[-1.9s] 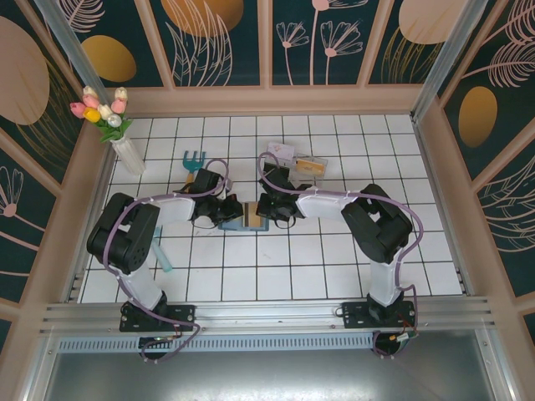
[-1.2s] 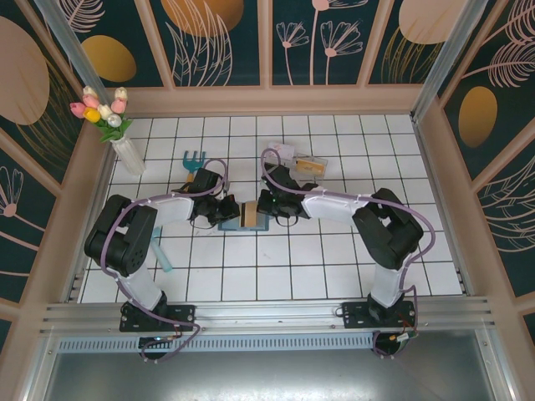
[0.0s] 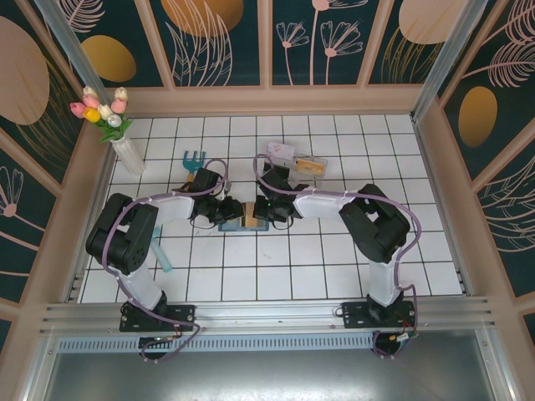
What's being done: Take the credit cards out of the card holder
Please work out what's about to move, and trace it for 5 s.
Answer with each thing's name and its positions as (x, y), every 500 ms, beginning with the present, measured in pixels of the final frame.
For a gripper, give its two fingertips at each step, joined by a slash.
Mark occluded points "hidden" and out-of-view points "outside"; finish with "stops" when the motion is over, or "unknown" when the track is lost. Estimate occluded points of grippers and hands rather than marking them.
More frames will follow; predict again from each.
gold card with black stripe: (249, 214) (249, 214) (240, 204) (230, 193) (244, 163) (262, 149) (265, 148) (289, 144) (311, 137) (308, 157) (307, 163)
left gripper: (242, 216)/(243, 213) (243, 216)/(244, 214) (235, 205)/(236, 203) (227, 194)/(227, 191) (238, 165)/(239, 163) (257, 152)/(257, 150) (253, 154)/(256, 150) (234, 166)/(246, 153) (219, 185)/(237, 170) (215, 193)/(237, 176) (211, 196)/(238, 177)
right gripper: (255, 217)/(254, 214) (255, 217)/(254, 214) (255, 209)/(252, 204) (254, 200)/(249, 193) (274, 175)/(265, 161) (275, 164)/(266, 151) (270, 154)/(269, 150) (293, 150)/(292, 147) (317, 144)/(316, 141) (312, 160)/(313, 157) (310, 166)/(311, 162)

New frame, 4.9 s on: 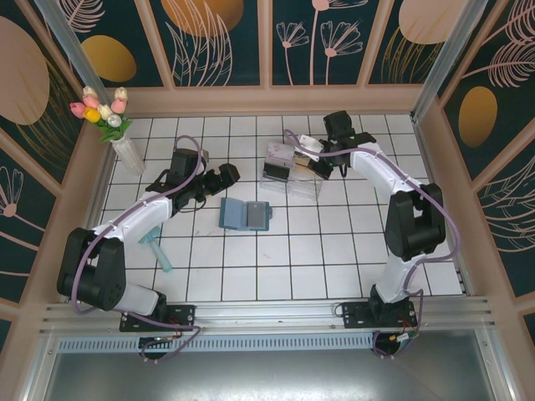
left gripper: (211, 195)/(238, 177) (211, 198)/(240, 178) (211, 199)/(240, 179) (212, 198)/(241, 178) (212, 198)/(241, 179) (214, 202)/(237, 186) (216, 208)/(232, 197) (218, 215)/(226, 208) (221, 217)/(226, 212) (225, 213)/(228, 209) (230, 213)/(232, 210)
right gripper: (310, 165)/(311, 162) (311, 166)/(312, 163) (310, 168)/(311, 165) (309, 169)/(310, 163) (309, 159)/(311, 151) (297, 163)/(299, 155) (278, 178)/(277, 171) (258, 192)/(255, 187) (247, 203)/(244, 199) (250, 208)/(248, 205) (254, 211)/(253, 207)

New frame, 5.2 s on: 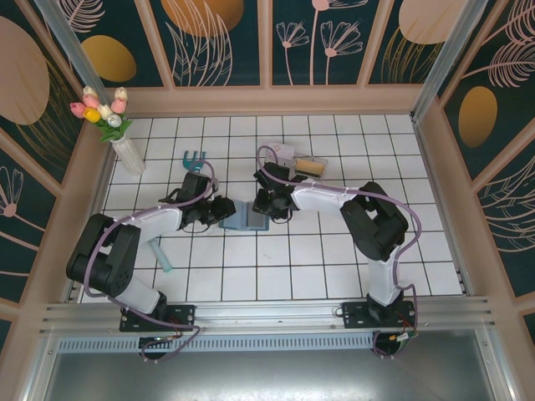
left gripper: (232, 215)/(233, 211) (232, 217)/(234, 214) (232, 218)/(234, 215) (232, 218)/(234, 215) (232, 218)/(234, 215) (232, 218)/(234, 215) (228, 216)/(230, 213) (215, 208)/(217, 205) (219, 210)/(221, 206) (230, 209)/(232, 206) (241, 209)/(243, 206)
right gripper: (255, 211)/(253, 208) (256, 213)/(254, 210) (256, 213)/(255, 211) (257, 214)/(255, 211) (258, 215)/(256, 211) (256, 215)/(249, 210) (253, 216)/(240, 209) (246, 216)/(233, 209) (244, 216)/(232, 210) (250, 212)/(241, 206) (256, 208)/(249, 203)

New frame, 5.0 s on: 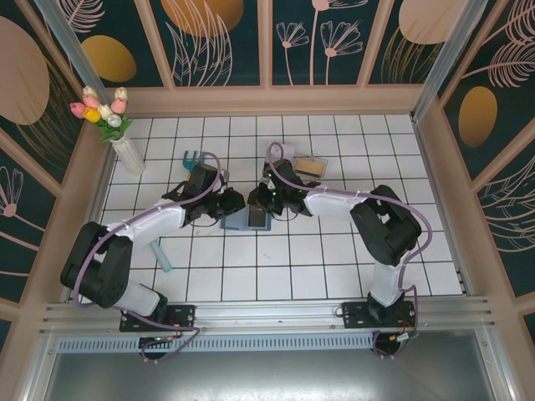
left gripper: (241, 209)/(243, 206) (249, 211)/(250, 208) (250, 214)/(252, 211) (250, 216)/(252, 212) (248, 216)/(250, 212) (248, 216)/(250, 212) (249, 216)/(251, 213) (248, 216)/(250, 213) (247, 216)/(248, 213) (242, 216)/(243, 212) (242, 215)/(243, 211)
right gripper: (256, 208)/(249, 203) (262, 211)/(258, 207) (265, 212)/(262, 209) (266, 212)/(263, 209) (266, 212)/(263, 209) (266, 212)/(263, 209) (266, 212)/(263, 209) (265, 212)/(263, 209) (265, 211)/(262, 209) stops

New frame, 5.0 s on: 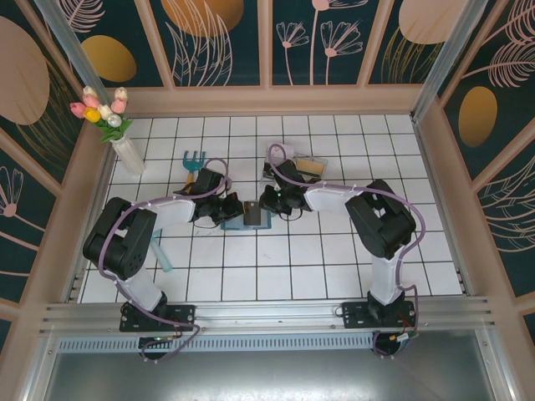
black credit card: (252, 213) (252, 213) (252, 213) (251, 213) (242, 212) (234, 202) (241, 172) (248, 149) (257, 145) (269, 146) (273, 148)
left gripper: (242, 215)/(243, 211) (243, 215)/(245, 211) (245, 216)/(248, 212) (245, 215)/(247, 212) (237, 213)/(238, 211) (230, 203)/(231, 200) (236, 176)/(238, 173) (242, 158)/(245, 153) (238, 156)/(246, 145) (230, 161)/(243, 146) (225, 174)/(239, 159)
right gripper: (262, 209)/(260, 206) (260, 212)/(258, 209) (259, 212)/(258, 209) (259, 212)/(257, 209) (258, 211)/(256, 208) (260, 197)/(255, 191) (267, 174)/(257, 162) (263, 162)/(256, 152) (263, 153)/(261, 149) (274, 154)/(273, 150) (278, 156)/(278, 152)

